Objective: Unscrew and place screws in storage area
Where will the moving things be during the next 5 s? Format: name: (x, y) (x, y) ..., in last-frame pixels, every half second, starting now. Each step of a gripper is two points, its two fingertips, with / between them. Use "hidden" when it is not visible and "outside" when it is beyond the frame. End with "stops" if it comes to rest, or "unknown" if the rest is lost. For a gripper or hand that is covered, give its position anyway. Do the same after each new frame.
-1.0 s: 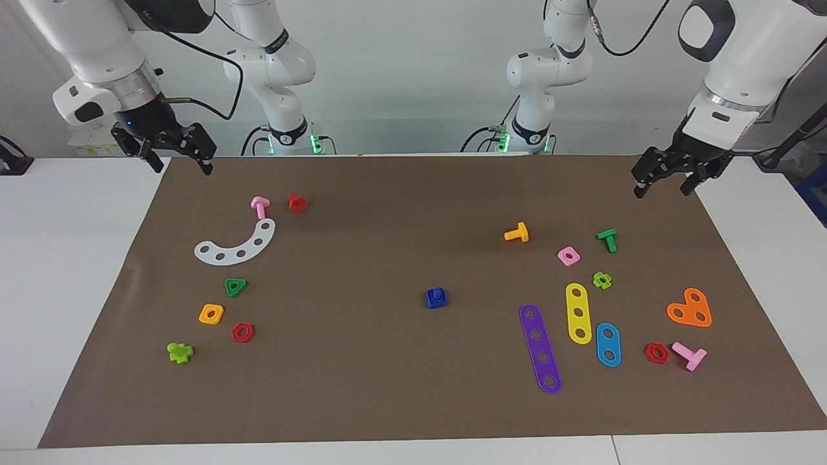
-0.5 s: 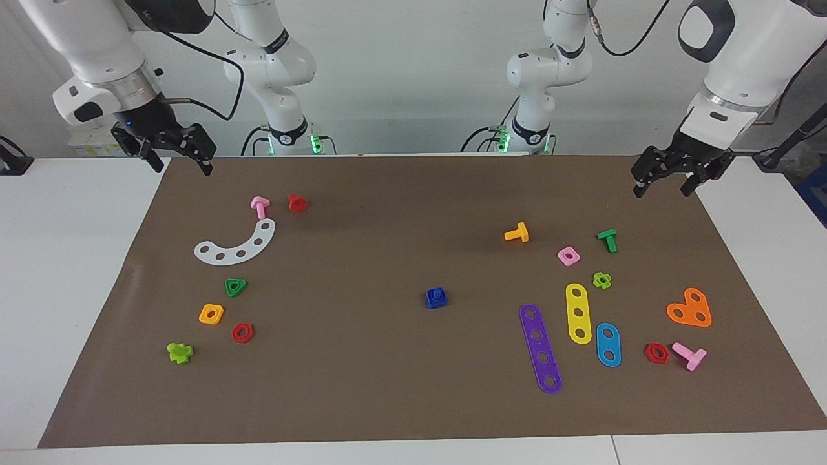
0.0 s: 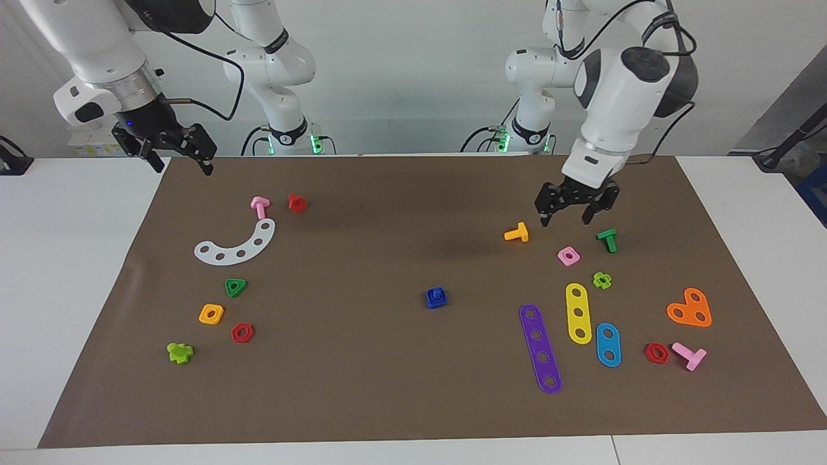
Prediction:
blue square nut: (435, 296) (435, 296) (435, 296) (436, 296) (438, 296) (441, 295) (444, 291) (468, 293) hidden (522, 275) (522, 275)
robot's left gripper: (546, 223)/(584, 220) (469, 267)/(503, 263) (434, 300)/(463, 295) (429, 301)/(455, 298) (426, 302)/(451, 300) (431, 302)/(452, 301) (437, 298)/(454, 296) (467, 299)/(484, 295) (509, 284)/(526, 283) (512, 276)/(543, 275) (560, 256)/(597, 255)
robot's right gripper: (163, 169)/(208, 172) (165, 170)/(211, 173) (166, 170)/(211, 173) (166, 171)/(211, 173) (167, 171)/(212, 174) (167, 171)/(212, 174) (168, 170)/(213, 173) (170, 173)/(215, 175) (266, 194)/(311, 195) (379, 256)/(420, 258) (422, 289)/(460, 288)

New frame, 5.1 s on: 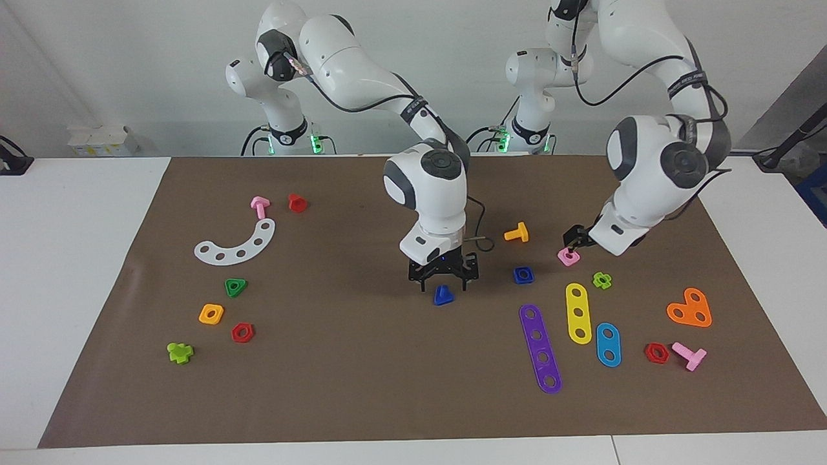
blue triangle-head screw: (443, 296) (443, 296) (441, 296) (435, 298) (345, 293) (270, 288) (273, 284) stops
robot's left gripper: (574, 245)/(611, 245) (605, 196)/(645, 196) (613, 173)/(655, 172) (626, 167)/(670, 166) (632, 166)/(677, 165) (629, 168)/(674, 167) (628, 168)/(673, 168) (627, 169)/(672, 169) (634, 184)/(679, 184) stops
robot's right gripper: (425, 290)/(462, 289) (432, 296)/(456, 295) (443, 294)/(450, 294) (405, 299)/(413, 298) (278, 286)/(287, 286) (266, 285)/(274, 285) (260, 281)/(277, 280) (209, 259)/(251, 261) (158, 176)/(204, 179) (162, 162)/(209, 163) (162, 162)/(209, 163)

